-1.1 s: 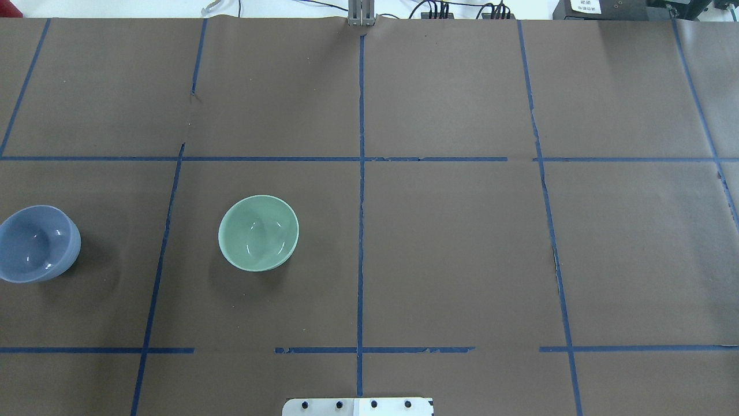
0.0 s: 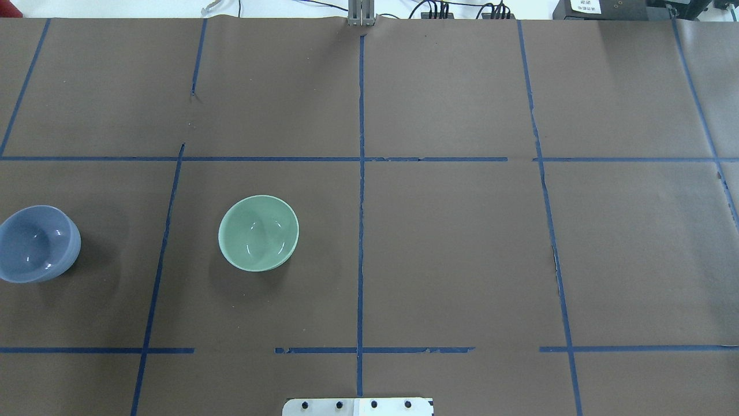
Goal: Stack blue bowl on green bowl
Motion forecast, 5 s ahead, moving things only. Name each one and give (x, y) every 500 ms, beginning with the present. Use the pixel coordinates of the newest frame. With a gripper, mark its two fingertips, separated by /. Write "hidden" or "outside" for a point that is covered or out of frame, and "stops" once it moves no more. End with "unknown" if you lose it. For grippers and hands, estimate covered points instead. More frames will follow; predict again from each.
blue bowl: (38, 244) (38, 244) (38, 244) (38, 244) (46, 229) (79, 213) (187, 203) (217, 212) (246, 220) (260, 228) (261, 230)
black robot gripper: outside outside (14, 235)/(0, 244) (9, 239)/(0, 242) (12, 227)/(2, 230) (40, 217)/(30, 219) (148, 215)/(140, 218) (180, 224)/(172, 227) (211, 234)/(204, 236) (229, 242)/(221, 244) (223, 229)/(189, 241)

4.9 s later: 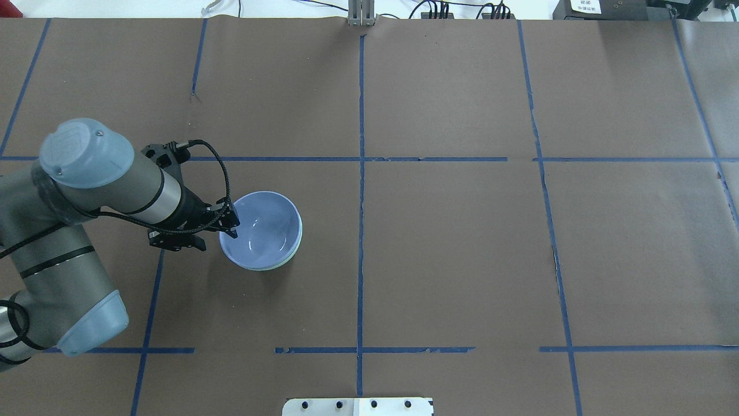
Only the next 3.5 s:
black robot gripper: (237, 235)/(206, 247) (150, 201)/(102, 209) (29, 185)/(0, 193) outside outside outside outside outside

